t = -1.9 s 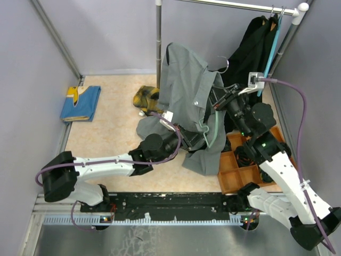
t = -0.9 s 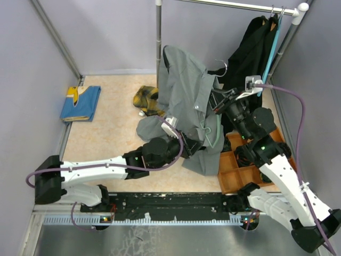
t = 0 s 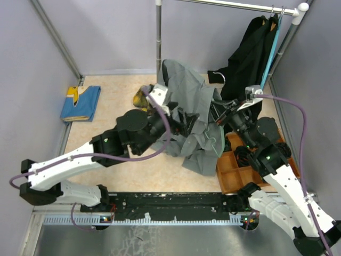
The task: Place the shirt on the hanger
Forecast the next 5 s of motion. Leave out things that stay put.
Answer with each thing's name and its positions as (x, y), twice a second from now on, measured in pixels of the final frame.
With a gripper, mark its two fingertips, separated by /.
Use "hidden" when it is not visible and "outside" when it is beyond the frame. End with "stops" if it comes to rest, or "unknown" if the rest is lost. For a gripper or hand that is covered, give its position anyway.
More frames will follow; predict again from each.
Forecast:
grey shirt: (189, 116) (188, 120) (188, 120) (188, 120) (188, 119) (188, 118) (188, 117) (189, 114) (189, 109) (191, 99) (202, 84)
green hanger: (201, 108) (200, 111) (201, 110) (201, 110) (201, 110) (201, 109) (202, 108) (203, 106) (204, 103) (208, 93) (222, 72)
robot's left gripper: (180, 104)/(200, 114) (193, 107)/(213, 117) (181, 113)/(201, 123) (190, 115)/(210, 125) (191, 111)/(200, 115) (202, 116)/(202, 116) (211, 124)/(211, 124) (202, 127)/(210, 133) (172, 119)/(191, 132) (155, 122)/(172, 132) (180, 136)/(189, 141)
robot's right gripper: (208, 99)/(209, 99) (206, 102)/(207, 102) (207, 101)/(208, 101) (207, 101)/(207, 100) (207, 101)/(208, 101) (206, 101)/(207, 101) (205, 101)/(205, 101) (207, 98)/(208, 98) (209, 99)/(210, 99) (218, 93)/(218, 93) (229, 77)/(229, 77)

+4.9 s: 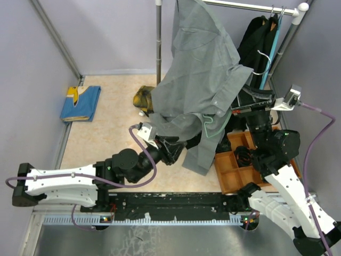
grey shirt: (201, 84) (204, 85) (206, 85) (207, 84) (207, 88) (207, 95) (206, 101) (205, 106) (203, 109) (202, 111) (202, 105)
green hanger: (222, 71) (224, 73) (226, 74) (227, 75) (227, 77) (226, 79) (225, 81) (223, 84) (220, 86) stops
robot's left gripper: (179, 137)/(187, 142) (195, 126)/(204, 130) (198, 121)/(208, 125) (200, 120)/(206, 122) (203, 123)/(203, 123) (206, 129)/(206, 129) (208, 133)/(208, 133) (209, 137)/(209, 137) (210, 141)/(210, 141) (209, 142)/(209, 142) (208, 145)/(209, 145)
robot's right gripper: (229, 77)/(229, 77) (230, 79)/(230, 78) (232, 80)/(232, 80) (233, 82)/(233, 81) (233, 81)/(233, 81) (231, 76)/(232, 76) (232, 76)/(232, 76) (229, 76)/(230, 76) (225, 77)/(226, 77) (223, 78)/(224, 78) (219, 80)/(219, 80)

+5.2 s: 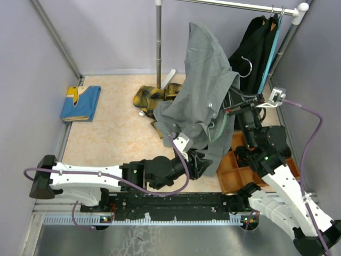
grey shirt: (202, 102) (199, 109) (193, 125) (192, 127) (192, 126) (192, 126) (192, 126) (193, 125) (197, 122) (198, 119) (198, 115)
green hanger: (218, 85) (212, 99) (204, 121) (205, 125) (206, 122) (205, 122) (205, 122) (206, 119) (208, 115) (211, 111) (212, 106)
robot's left gripper: (205, 154)/(212, 160) (191, 134)/(208, 148) (164, 114)/(184, 133) (142, 109)/(165, 118) (180, 109)/(201, 113) (183, 104)/(196, 105) (193, 104)/(194, 104) (204, 102)/(204, 102) (216, 115)/(216, 115) (227, 123)/(227, 123) (216, 122)/(227, 131)
robot's right gripper: (223, 82)/(224, 82) (218, 97)/(219, 97) (211, 122)/(212, 121) (213, 125)/(214, 124) (213, 123)/(214, 122) (213, 124)/(213, 123) (212, 124)/(213, 123) (213, 121)/(213, 120) (215, 116)/(216, 115) (218, 113)/(218, 112) (218, 109)/(219, 108)

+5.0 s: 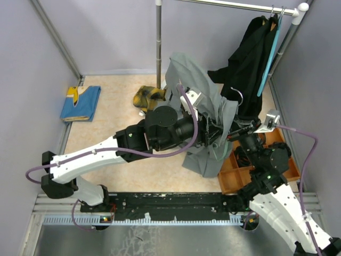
grey shirt: (198, 115) (203, 98) (213, 78) (225, 78) (228, 78) (227, 80) (225, 82) (224, 83) stops
green hanger: (212, 107) (216, 84) (230, 59) (244, 56) (247, 61) (242, 63) (238, 65) (237, 65) (236, 65) stops
robot's left gripper: (217, 122)/(227, 130) (192, 122)/(204, 132) (191, 132)/(197, 136) (200, 140)/(204, 143) (200, 130)/(202, 133) (212, 124)/(216, 128) (216, 125)/(223, 129) (211, 126)/(216, 130) (213, 121)/(218, 125) (211, 116)/(219, 120) (213, 117)/(217, 119)
robot's right gripper: (218, 109)/(218, 109) (218, 88)/(218, 88) (234, 62)/(234, 62) (245, 56)/(246, 56) (250, 67)/(250, 67) (243, 69)/(244, 69) (242, 70)/(242, 70) (240, 71)/(241, 71) stops

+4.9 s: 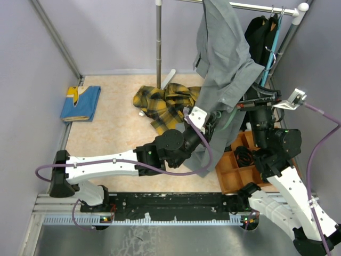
grey shirt: (221, 84) (221, 84) (220, 85) (218, 89) (216, 94) (216, 94) (217, 94) (215, 101) (205, 120) (197, 134) (196, 141)
green hanger: (234, 66) (234, 66) (232, 65) (229, 68) (226, 71) (228, 67) (231, 63) (227, 73) (212, 105) (203, 133) (197, 150)
robot's left gripper: (213, 117)/(218, 120) (214, 117)/(214, 117) (211, 121)/(211, 121) (209, 128)/(209, 128) (208, 131)/(208, 131) (210, 132)/(210, 132) (220, 163)/(220, 163) (204, 155)/(208, 159) (168, 127)/(185, 149) (162, 119)/(171, 143) (177, 127)/(180, 151)
robot's right gripper: (238, 72)/(239, 72) (238, 72)/(239, 72) (237, 70)/(237, 70) (233, 70)/(233, 70) (228, 68)/(228, 68) (225, 65)/(226, 65) (233, 56)/(233, 57) (230, 66)/(230, 66) (214, 106)/(215, 105) (210, 139)/(210, 138) (205, 152)/(206, 151)

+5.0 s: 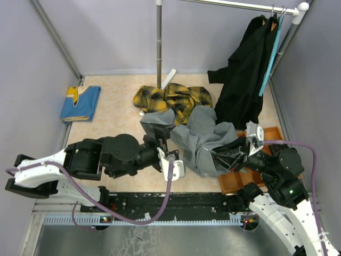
grey shirt: (196, 141) (192, 148) (192, 152) (192, 154) (192, 154) (190, 153) (186, 154) (183, 153) (182, 152) (183, 151) (185, 151)
green hanger: (197, 149) (194, 158) (193, 163) (192, 165) (192, 166) (189, 165) (180, 162) (176, 160) (178, 155) (181, 152) (183, 152)
robot's left gripper: (176, 126)/(179, 150) (179, 139)/(180, 157) (194, 156)/(193, 162) (202, 163)/(201, 169) (206, 166)/(205, 169) (203, 162)/(203, 165) (185, 161)/(185, 164) (183, 158)/(183, 161) (184, 149)/(184, 162) (175, 135)/(178, 161) (162, 143)/(164, 168)
robot's right gripper: (206, 151)/(206, 150) (207, 162)/(207, 161) (205, 167)/(205, 166) (203, 169)/(203, 168) (202, 169)/(202, 168) (205, 169)/(205, 160) (212, 164)/(214, 153) (206, 164)/(208, 153) (202, 164)/(202, 163) (205, 164)/(205, 162) (208, 164)/(208, 162)

